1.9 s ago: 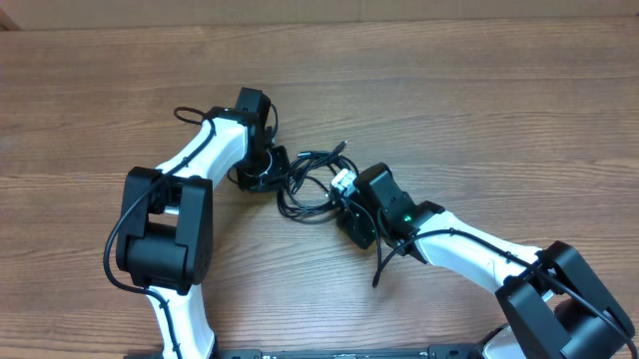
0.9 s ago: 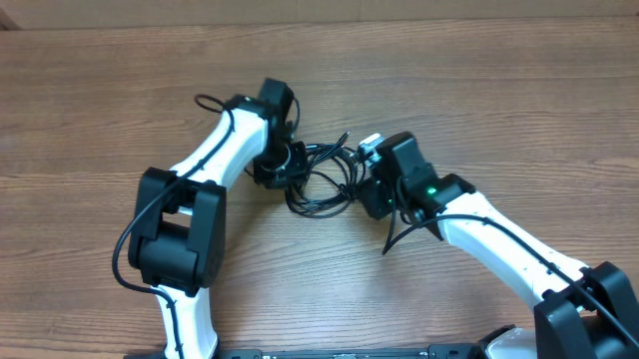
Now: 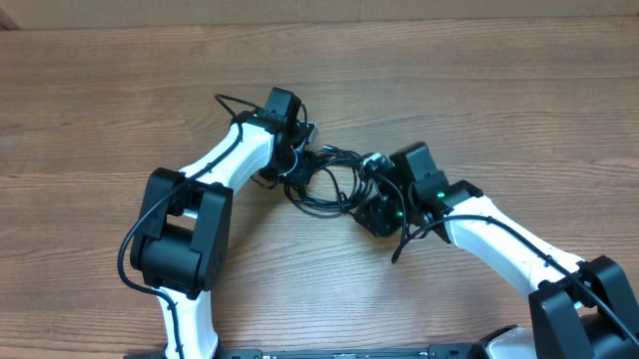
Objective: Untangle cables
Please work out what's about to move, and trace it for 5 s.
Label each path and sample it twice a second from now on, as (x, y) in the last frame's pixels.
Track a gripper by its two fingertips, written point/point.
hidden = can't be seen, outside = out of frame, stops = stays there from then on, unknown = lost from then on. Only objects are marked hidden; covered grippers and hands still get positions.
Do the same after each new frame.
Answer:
black cable bundle: (329, 182) (336, 189) (336, 190) (336, 190) (337, 190) (337, 188) (337, 186) (337, 185) (338, 184) (340, 178) (341, 176)
robot's left gripper: (304, 179)/(304, 179) (315, 185)/(316, 185) (301, 174)/(314, 174) (300, 186)/(304, 185) stops
robot's right gripper: (358, 218)/(375, 206) (363, 235)/(376, 223) (365, 236)/(375, 227) (361, 232)/(374, 220) (364, 230)/(365, 229) (365, 233)/(365, 233) (355, 229)/(358, 227) (361, 241)/(370, 234) (364, 240)/(365, 239) (364, 239)/(364, 239) (347, 215)/(347, 215)

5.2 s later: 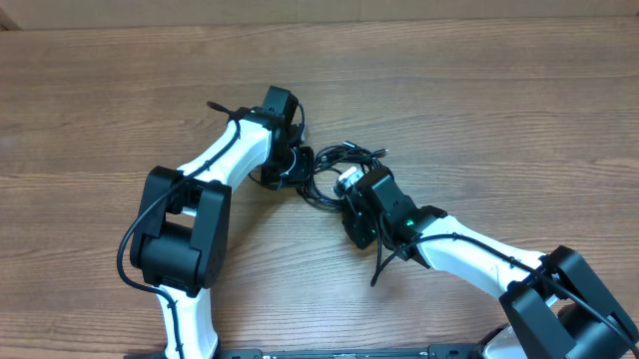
robot's left gripper: (306, 183)/(306, 183) (306, 183)/(306, 183) (306, 183)/(306, 183) (307, 183)/(307, 183) (308, 183)/(308, 183) (308, 185)/(308, 185) (298, 182)/(321, 179) (315, 198)/(327, 195) (318, 197)/(318, 197) stops
robot's right gripper: (347, 222)/(354, 216) (362, 241)/(379, 227) (364, 246)/(375, 236) (362, 238)/(362, 238) (359, 226)/(359, 226) (350, 212)/(356, 208) (361, 219)/(377, 211) (365, 230)/(381, 222) (367, 227)/(367, 227) (352, 213)/(356, 211) (359, 235)/(374, 226)

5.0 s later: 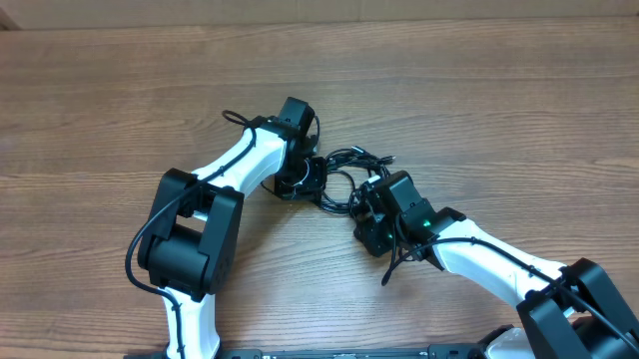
robot's right gripper: (359, 235)/(374, 226) (355, 214)/(355, 214) (354, 207)/(367, 199) (361, 227)/(376, 219) (364, 226)/(364, 226) (354, 211)/(354, 211) (337, 175)/(353, 173) (344, 188)/(348, 190) (353, 189)/(357, 193) (353, 186)/(357, 190) (361, 192)/(361, 192)

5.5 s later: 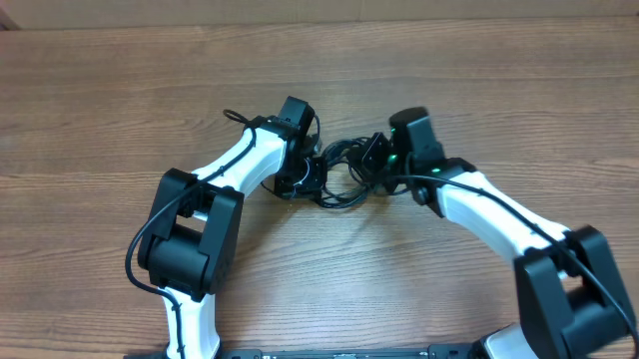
black cable bundle: (346, 174) (351, 181) (352, 183) (349, 186) (347, 189) (346, 191) (346, 191) (346, 190) (348, 192) (342, 192) (337, 191)
robot's left gripper: (319, 195)/(319, 195) (319, 195)/(319, 195) (318, 195)/(319, 195) (315, 197)/(320, 196) (310, 177)/(327, 175) (348, 176)/(354, 175) (353, 192)/(364, 191) (352, 194)/(359, 193) (351, 196)/(357, 194) (344, 195)/(345, 195) (341, 193)/(341, 193)
robot's right gripper: (351, 157)/(351, 157) (367, 140)/(367, 140) (382, 168)/(383, 170) (371, 195)/(381, 198) (408, 189)/(420, 195) (412, 188)/(421, 193) (412, 188)/(421, 193) (412, 188)/(421, 193) (412, 188)/(421, 193) (409, 194)/(417, 198) (394, 198)/(395, 198)

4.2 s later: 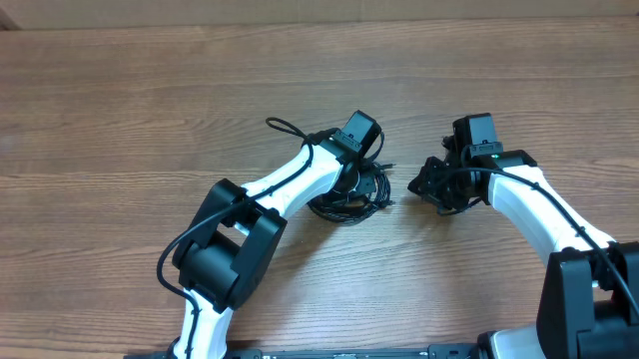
black cable bundle: (348, 192) (337, 191) (337, 190) (336, 189) (331, 187) (328, 185) (329, 184) (329, 184) (328, 184) (326, 183) (324, 181)
robot's left gripper: (354, 194)/(355, 194) (341, 194)/(341, 194) (339, 191)/(339, 191) (339, 191)/(339, 191) (338, 191)/(339, 191) (322, 192)/(322, 192) (313, 179)/(317, 179) (311, 184)/(322, 182) (319, 193)/(328, 190) (325, 188)/(332, 185) (323, 196)/(323, 196)
robot's right gripper: (412, 189)/(421, 194) (400, 196)/(405, 198) (387, 203)/(387, 203) (372, 213)/(372, 213) (373, 204)/(373, 204) (373, 204)/(373, 204) (373, 204)/(373, 204) (372, 203)/(374, 205) (377, 200)/(384, 206) (398, 199)/(408, 208) (390, 199)/(405, 209)

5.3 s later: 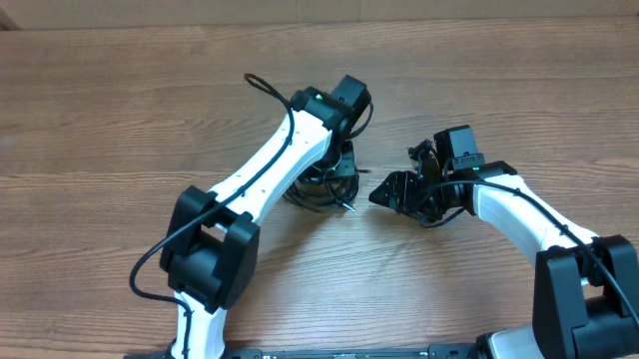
black cable bundle: (323, 179) (319, 175) (329, 172) (331, 175) (332, 177) (332, 177) (329, 177) (332, 178) (336, 181) (338, 185) (339, 189)
robot's left gripper: (325, 180)/(325, 180) (302, 170)/(302, 170) (326, 173)/(326, 173) (340, 174)/(340, 174) (339, 176)/(339, 176) (341, 176)/(341, 176) (340, 176)/(340, 176) (340, 174)/(340, 174) (335, 161)/(336, 161) (338, 161)/(338, 161) (357, 164)/(357, 164)
robot's right gripper: (373, 200)/(395, 209) (359, 201)/(381, 206) (359, 200)/(380, 207) (359, 195)/(373, 201) (346, 183)/(354, 191) (344, 178)/(352, 187) (334, 184)/(341, 192) (338, 191)/(338, 191) (347, 204)/(348, 204) (350, 208)/(352, 209) (351, 218)/(353, 220)

